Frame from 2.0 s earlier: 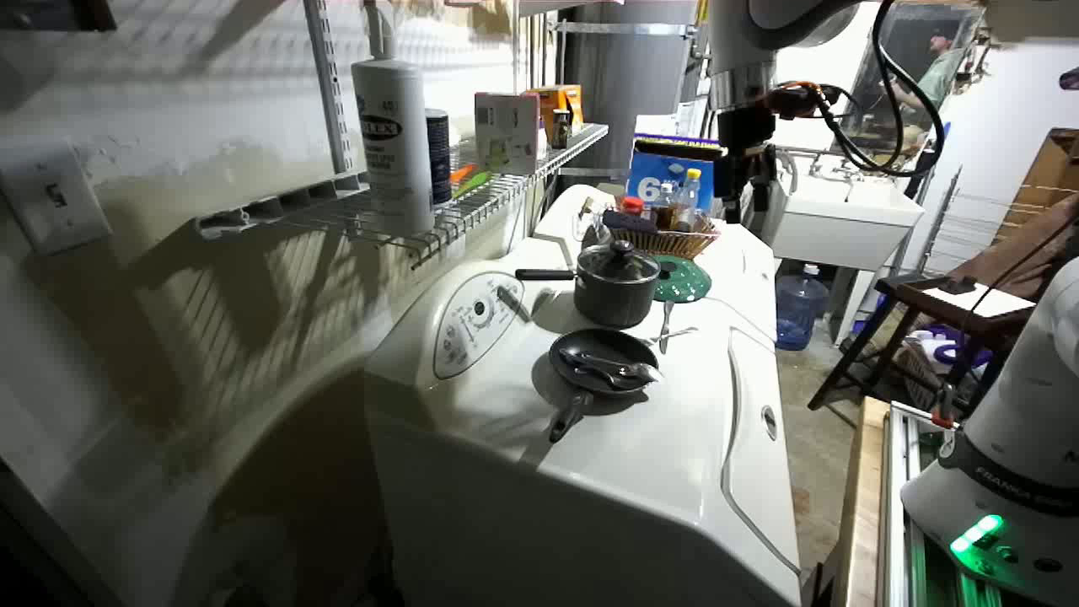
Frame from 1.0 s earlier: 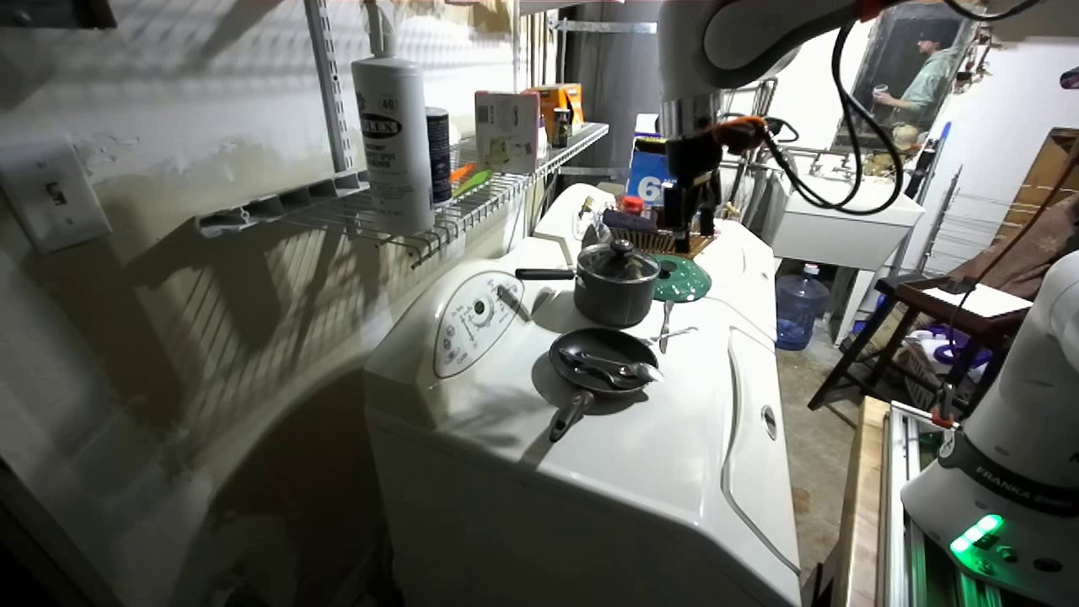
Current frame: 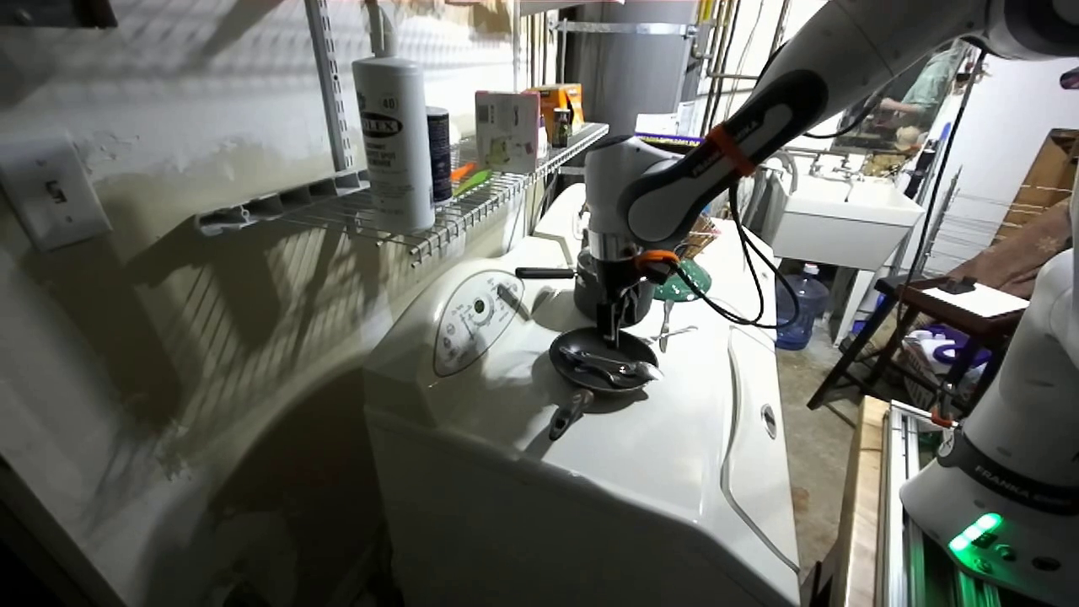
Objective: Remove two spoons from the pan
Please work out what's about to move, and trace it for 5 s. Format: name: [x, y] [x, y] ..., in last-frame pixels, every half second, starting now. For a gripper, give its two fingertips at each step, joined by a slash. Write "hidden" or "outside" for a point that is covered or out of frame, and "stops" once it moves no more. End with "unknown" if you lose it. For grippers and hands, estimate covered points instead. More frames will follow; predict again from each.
large metal spoon: [624, 366] [624, 366] [623, 366] [623, 367] [622, 367] [621, 366] [620, 365] [605, 367] [598, 368] stops
gripper: [630, 323]/[613, 347] [625, 326]/[608, 349] [614, 350]/[596, 373] [605, 367]/[593, 380] [598, 372]/[594, 376] [598, 372]/[595, 375] [600, 362]/[597, 365] [606, 359]/[605, 359] [612, 365]/[609, 369] [608, 352]/[598, 371] [594, 350]/[584, 370]

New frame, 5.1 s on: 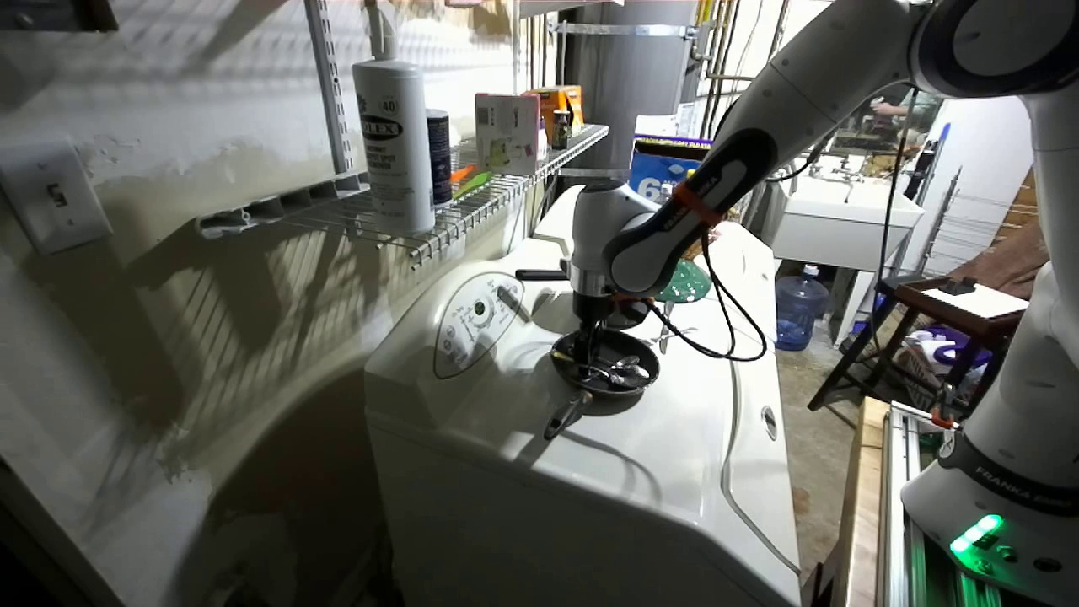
large metal spoon: [597, 369] [599, 371] [602, 375] [604, 375] [604, 372] [611, 361] [633, 340] [665, 320] [688, 308] [682, 319] [674, 327]
gripper: [593, 354]/[584, 372] [590, 359]/[583, 377] [588, 367]/[582, 385] [586, 373]/[583, 383] [584, 375]/[583, 378] [582, 364]/[581, 367] [610, 343]/[609, 346] [658, 322]/[657, 325] [670, 311]/[669, 314] [661, 325]/[660, 328] [653, 330]/[652, 333]

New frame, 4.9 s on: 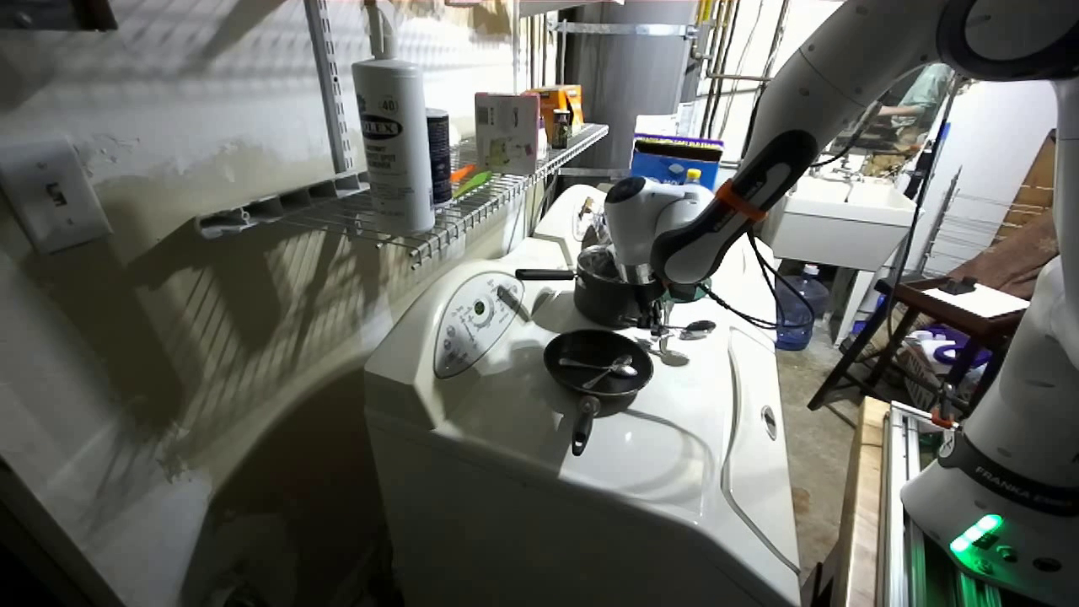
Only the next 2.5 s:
large metal spoon: [678, 327] [666, 327] [661, 330] [658, 335] [655, 339] [652, 342]
gripper: [657, 330]/[656, 333] [643, 328]/[643, 331] [639, 330]/[638, 334] [639, 326]/[635, 339] [636, 313]/[627, 341] [644, 308]/[627, 336]

